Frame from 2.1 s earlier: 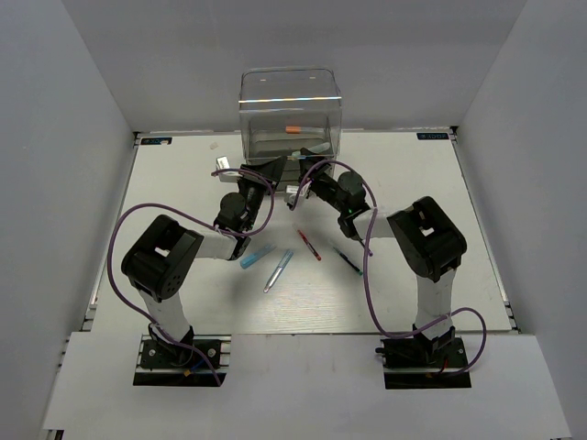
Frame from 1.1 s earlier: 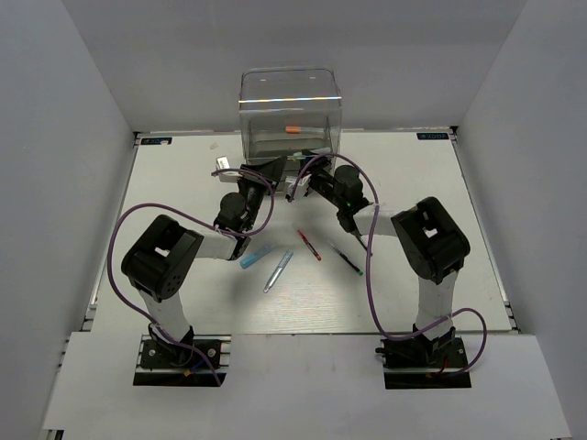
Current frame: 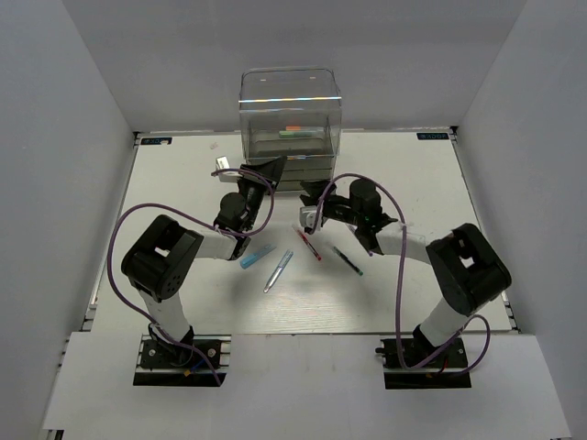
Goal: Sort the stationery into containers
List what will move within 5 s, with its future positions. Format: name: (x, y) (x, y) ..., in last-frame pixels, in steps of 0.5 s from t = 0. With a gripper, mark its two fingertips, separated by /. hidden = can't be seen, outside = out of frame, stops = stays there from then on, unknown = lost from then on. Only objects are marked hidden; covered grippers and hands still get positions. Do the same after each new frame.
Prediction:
blue highlighter: (258, 256) (258, 256) (258, 256) (258, 256) (258, 256) (258, 256) (258, 256) (259, 256) (279, 257) (291, 249) (289, 243)
robot's right gripper: (300, 195)/(300, 183) (296, 226)/(293, 215) (287, 250)/(277, 233) (277, 260)/(269, 246) (270, 256)/(264, 241) (268, 251)/(263, 238) (270, 251)/(266, 245) (271, 250)/(269, 246) (294, 252)/(293, 249) (307, 251)/(302, 240) (300, 253)/(294, 241)

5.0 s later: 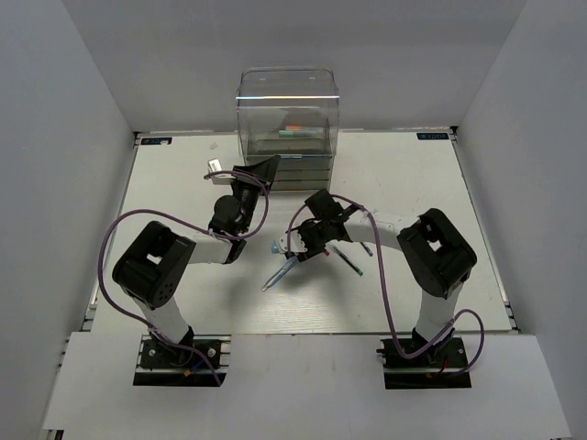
blue highlighter: (289, 243) (283, 243) hidden hidden hidden (298, 210) (304, 175) (303, 159) (306, 148) stops
robot's right gripper: (300, 253)/(294, 241) (287, 258)/(281, 246) (282, 256)/(276, 243) (280, 251)/(279, 248) (292, 255)/(290, 251) (293, 208)/(292, 204) (298, 175)/(299, 171) (296, 159)/(297, 155) (300, 148)/(300, 145) (300, 151)/(302, 143) (300, 162)/(303, 149)

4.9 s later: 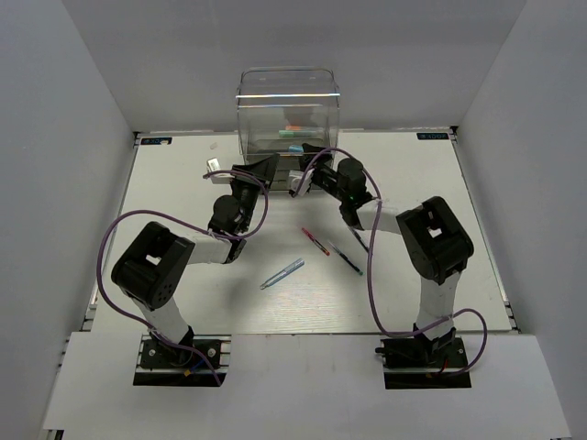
clear organizer lid: (288, 121) (288, 123) (289, 139) stops
clear plastic drawer: (289, 173) (289, 173) (289, 173) (289, 173) (289, 173) (289, 173) (288, 174) (288, 178) (289, 182) stops
robot's left gripper: (275, 155)/(276, 153) (274, 157)/(275, 155) (268, 178)/(273, 169) (284, 185)/(285, 183) (286, 176)/(288, 172) (285, 174)/(287, 170) (283, 172)/(283, 172) (285, 184)/(285, 184) (285, 199)/(288, 192) (280, 203)/(290, 191) (256, 225)/(271, 209)
robot's right gripper: (300, 158)/(303, 145) (303, 186)/(303, 185) (319, 217)/(327, 189) (342, 202)/(343, 202) (349, 203)/(350, 203) (351, 204)/(352, 203) (349, 207)/(355, 201) (348, 211)/(357, 201) (350, 218)/(359, 208) (355, 230)/(367, 218) (355, 238)/(364, 229)

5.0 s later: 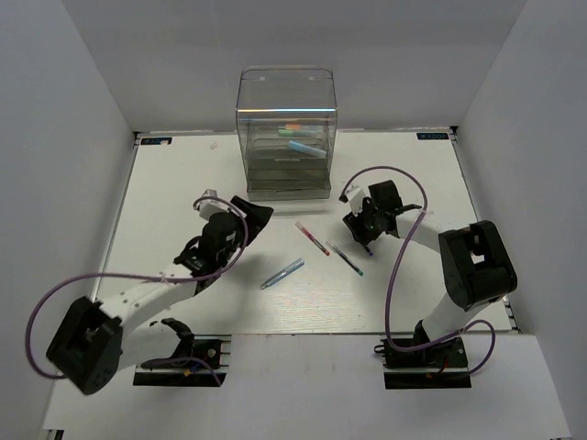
red pen: (313, 238) (313, 238) (313, 238) (313, 238) (313, 238) (313, 238) (313, 238) (310, 241) (310, 251) (313, 194) (297, 174)
purple pen: (359, 237) (351, 231) (306, 174) (295, 176) (297, 185) (297, 187) (297, 186) (297, 186) (297, 186) hidden (297, 186)
robot's left gripper: (256, 225)/(271, 209) (233, 247)/(250, 227) (234, 256)/(252, 236) (235, 256)/(253, 236) (261, 246)/(271, 237) (307, 227)/(318, 218) (309, 251)/(320, 243) (313, 252)/(315, 250) (314, 258)/(315, 258) (320, 202)/(321, 201) (304, 176)/(304, 175)
robot's right gripper: (355, 238)/(364, 229) (354, 240)/(354, 240) (308, 172)/(308, 172) (296, 178)/(297, 170) (319, 199)/(319, 198) (357, 248)/(364, 239) (358, 242)/(365, 233) (357, 244)/(365, 236) (353, 258)/(368, 239) stops

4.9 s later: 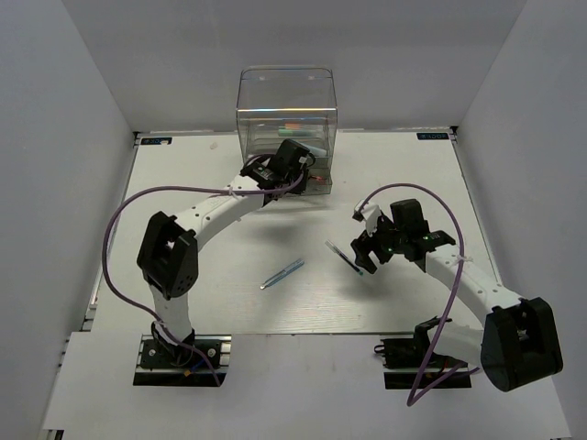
red pen: (299, 175) (288, 170) (288, 174) (288, 177) (288, 177) (288, 177) (288, 177) (288, 177) (288, 177) hidden hidden
green pen: (345, 258) (345, 258) (345, 258) (346, 257) (346, 254) (337, 216) (305, 187) (297, 182) (297, 181) hidden hidden
robot's left gripper: (307, 177)/(308, 176) (298, 171)/(298, 169) (300, 177)/(301, 166) (280, 198)/(291, 180) (252, 238)/(269, 216) (246, 263)/(262, 241) (246, 266)/(262, 244) (246, 266)/(262, 244) (246, 267)/(262, 244) (245, 268)/(261, 246) (249, 262)/(265, 240)
robot's right gripper: (356, 262)/(371, 242) (357, 263)/(373, 243) (355, 267)/(370, 247) (345, 268)/(358, 251) (351, 257)/(351, 257) (342, 226)/(342, 226) (311, 182)/(311, 182) (305, 181)/(305, 175) (295, 188)/(295, 188) (292, 201)/(292, 201) (293, 176)/(293, 176)

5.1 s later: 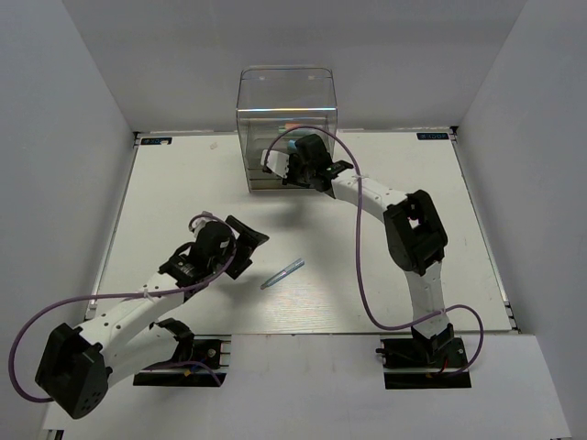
robot's left gripper: (251, 260)/(266, 238) (258, 229)/(268, 212) (284, 204)/(287, 198) (289, 187)/(293, 179) (285, 186)/(288, 179) (288, 177)/(288, 177) (288, 184)/(288, 183) (287, 202)/(290, 193) (282, 206)/(291, 193) (245, 239)/(259, 225) (225, 262)/(239, 246)
robot's right gripper: (293, 173)/(293, 173) (299, 186)/(299, 186) (336, 217)/(336, 217) (352, 217)/(352, 216) (354, 216)/(355, 215) (353, 214)/(354, 213) (351, 213)/(352, 211) (339, 223)/(347, 206) (329, 254)/(323, 228) (301, 281)/(289, 261) (290, 275)/(288, 272)

